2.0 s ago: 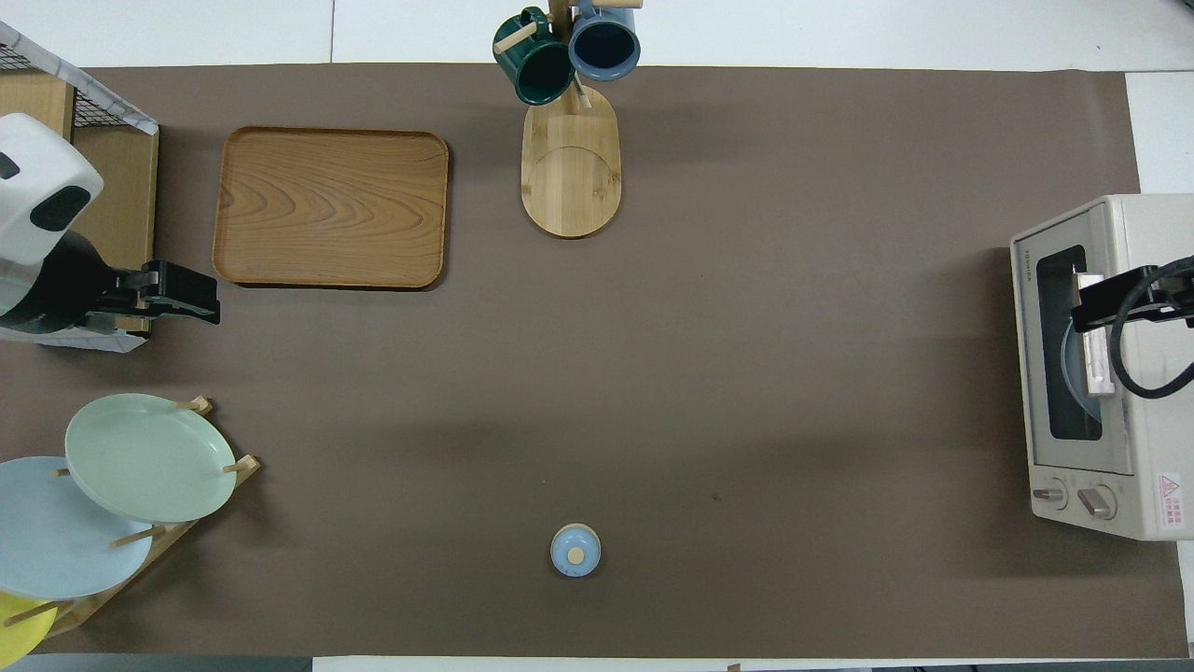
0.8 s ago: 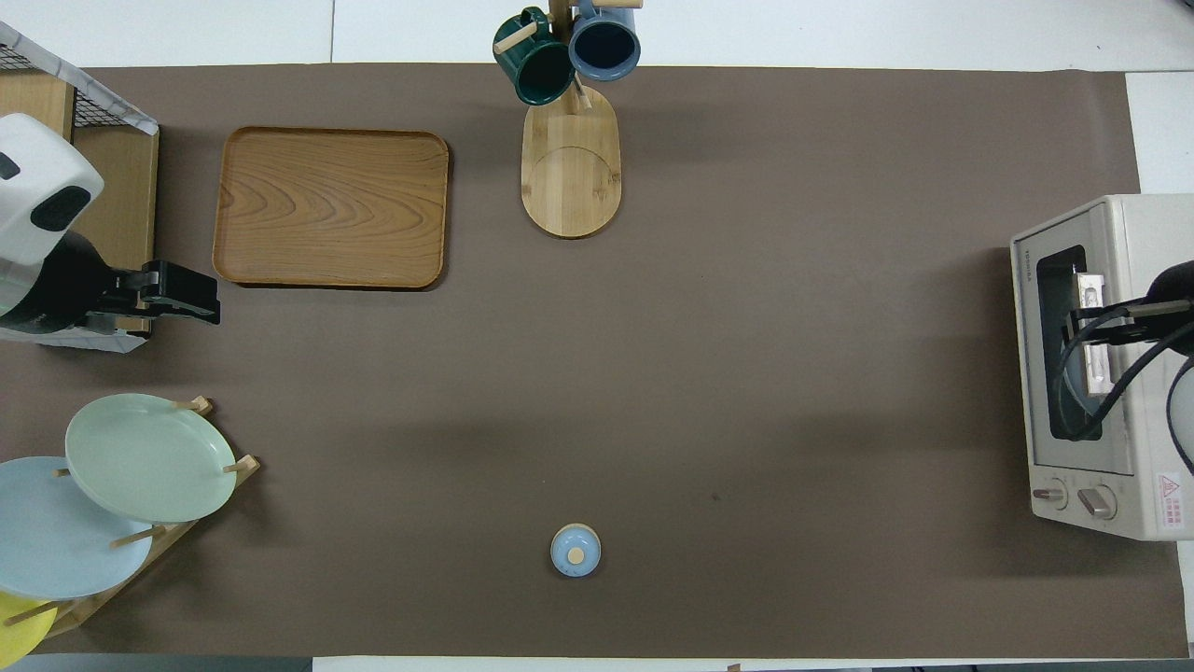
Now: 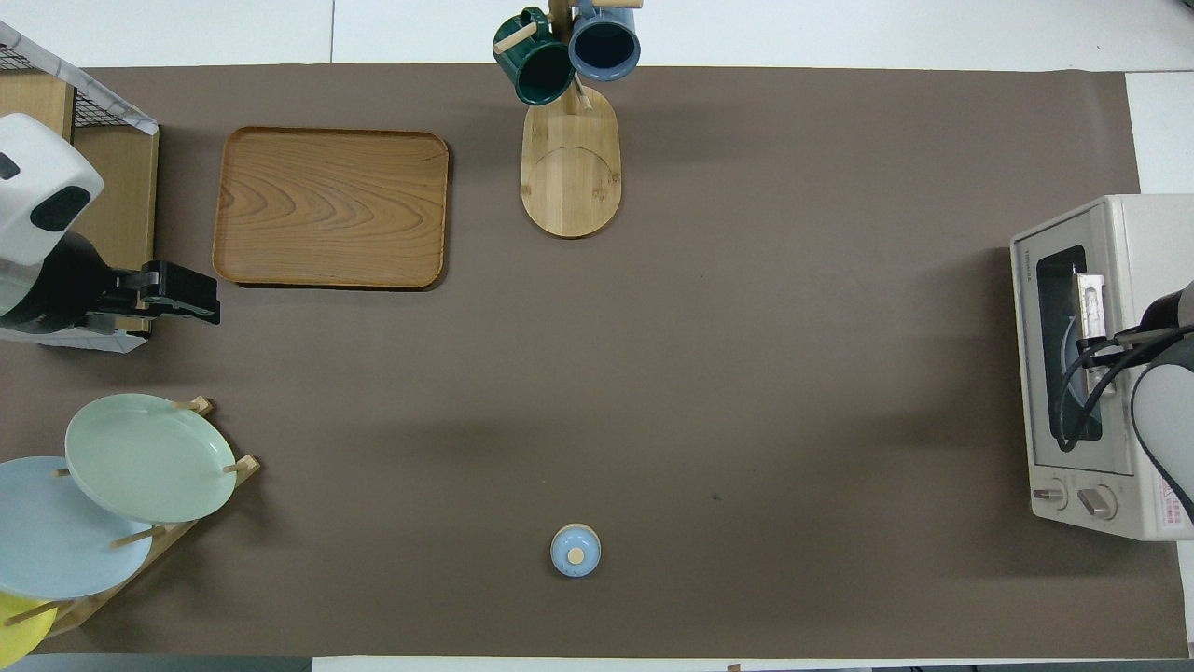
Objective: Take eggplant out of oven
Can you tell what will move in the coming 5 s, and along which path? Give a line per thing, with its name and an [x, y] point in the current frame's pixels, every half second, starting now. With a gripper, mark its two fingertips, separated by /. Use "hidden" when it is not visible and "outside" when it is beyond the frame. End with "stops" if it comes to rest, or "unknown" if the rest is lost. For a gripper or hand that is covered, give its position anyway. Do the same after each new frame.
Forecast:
toaster oven door: [1073, 340] [1001, 345] [975, 349] stops
light blue plate: [1125, 362] hidden hidden hidden hidden hidden [1045, 355] hidden [664, 401] [607, 406] [603, 405]
dark purple eggplant: hidden hidden hidden hidden hidden hidden [1041, 357] hidden [674, 401] [621, 407] hidden
robot's left gripper: [208, 310]/[108, 320] [206, 310]/[106, 320] [195, 308]/[96, 320] [187, 305]/[87, 318] [174, 300]/[75, 316] [171, 296]/[72, 312] [172, 296]/[73, 312] [170, 284]/[71, 300] [169, 278]/[70, 294] [169, 272]/[71, 288] [191, 265]/[96, 280]
robot's right gripper: [1091, 360]/[1090, 360] [958, 351]/[958, 351] [907, 351]/[906, 351] [877, 352]/[872, 352] [967, 355]/[909, 353] [1014, 370]/[960, 369] [978, 377]/[975, 378] [809, 383]/[808, 383] [590, 417]/[588, 417] [536, 404]/[533, 404] [667, 341]/[638, 342]

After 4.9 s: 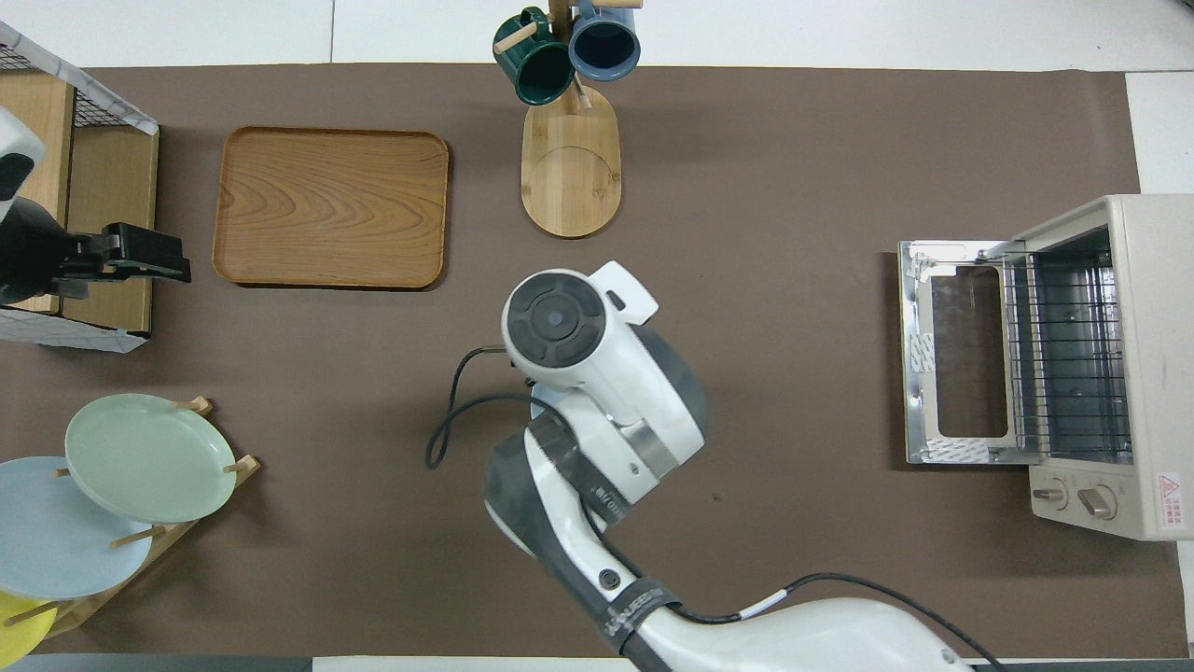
toaster oven door: [966, 351] [966, 351] [966, 351] [966, 351] [984, 347] [1049, 342] [1073, 340] stops
dark purple eggplant: hidden [604, 405] [604, 405] [604, 405] [604, 405] [569, 363] [403, 259] [353, 221] [338, 207] stops
robot's left gripper: [180, 267]/[82, 283] [298, 264]/[209, 281] [533, 316]/[459, 348] [641, 391]/[580, 422] [625, 388]/[584, 412] [603, 374]/[586, 384] [414, 245]/[393, 251] [345, 206]/[326, 210] [348, 195]/[329, 198] [317, 173]/[249, 186] [190, 203]/[98, 222]
robot's right gripper: [616, 355]/[585, 355] [813, 345]/[799, 346] [868, 364]/[855, 365] [896, 366]/[887, 368] [956, 359]/[945, 363] [1158, 358]/[1127, 369] outside/[1189, 346] outside/[1147, 350] outside/[1145, 344] outside/[1122, 335] outside/[1118, 333]

